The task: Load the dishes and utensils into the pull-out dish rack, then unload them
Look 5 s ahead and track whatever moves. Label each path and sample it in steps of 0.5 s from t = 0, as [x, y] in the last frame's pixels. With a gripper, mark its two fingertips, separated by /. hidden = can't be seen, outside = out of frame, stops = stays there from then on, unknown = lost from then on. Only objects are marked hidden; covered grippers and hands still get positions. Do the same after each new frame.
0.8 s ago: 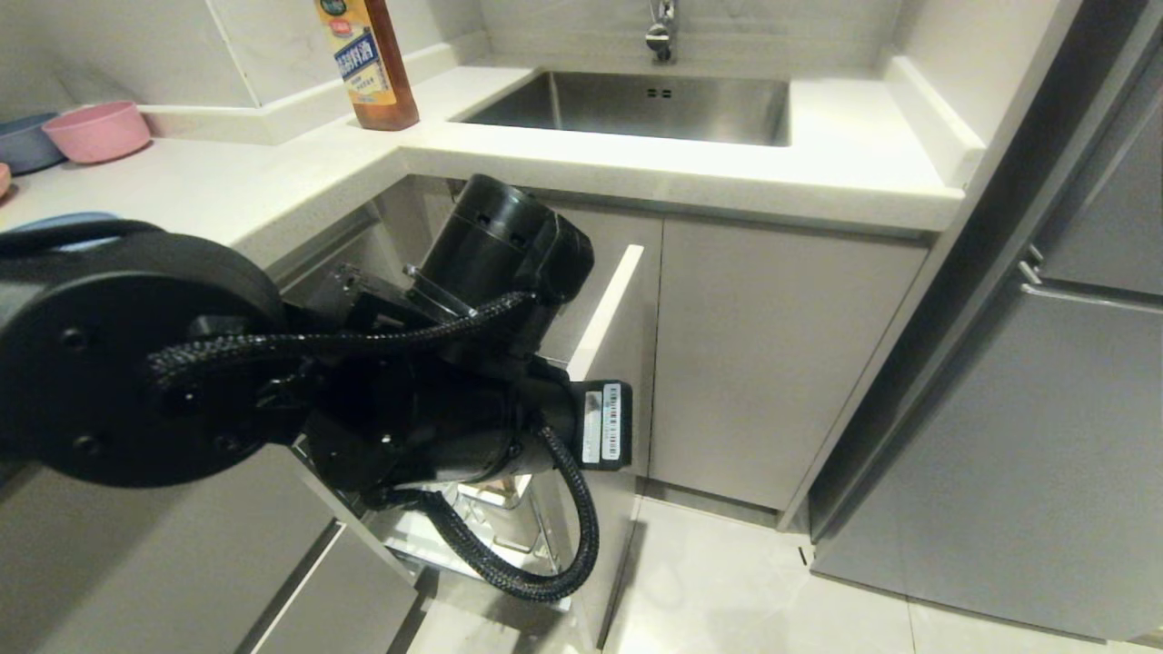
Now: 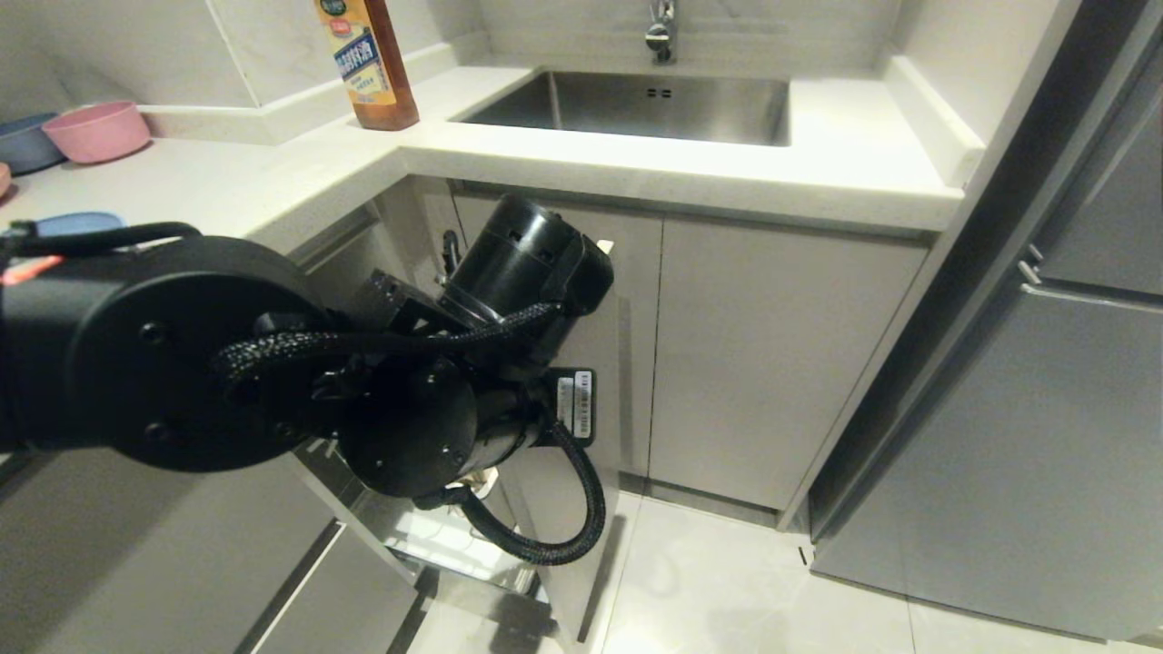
pull-out dish rack drawer with grey front: [494, 425] [460, 420] [426, 414] [393, 408] [365, 400] [353, 395] stops
robot's left gripper: [539, 400]/[541, 400] [481, 379]/[483, 379] [405, 362]/[407, 362] [331, 351]/[333, 351] [283, 340]/[284, 340] [324, 345]/[326, 345] [318, 267]/[320, 268] outside outside outside outside

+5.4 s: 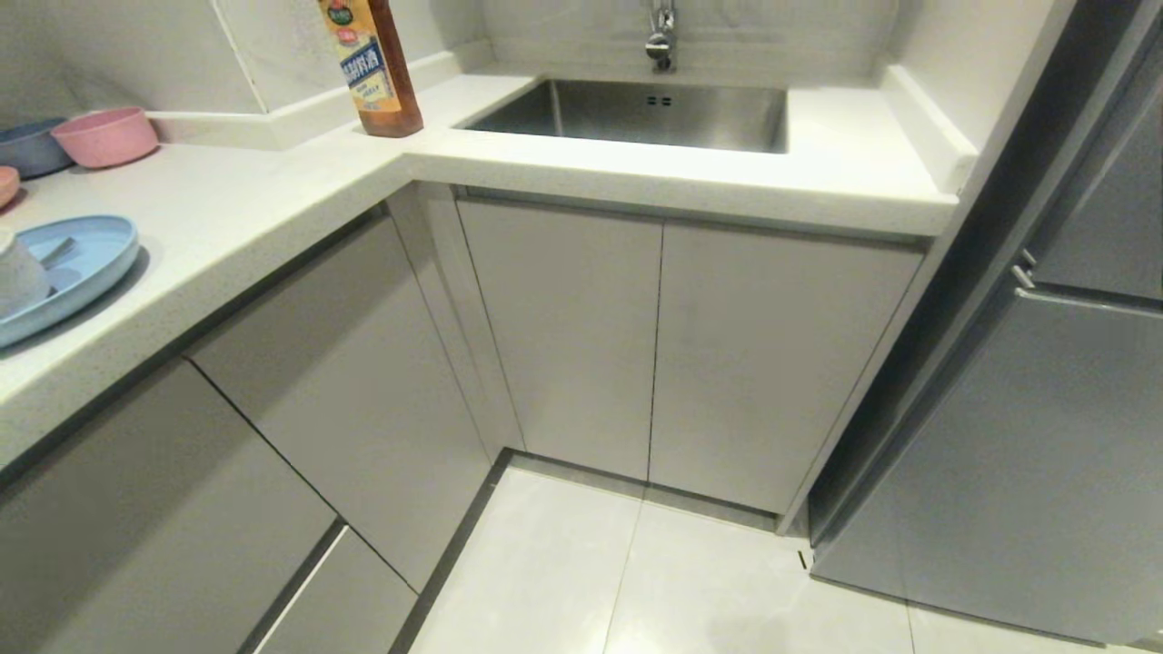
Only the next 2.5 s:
pull-out dish rack drawer with grey front: [356, 400] [376, 427] [397, 457] [413, 487] [421, 506] [422, 509]

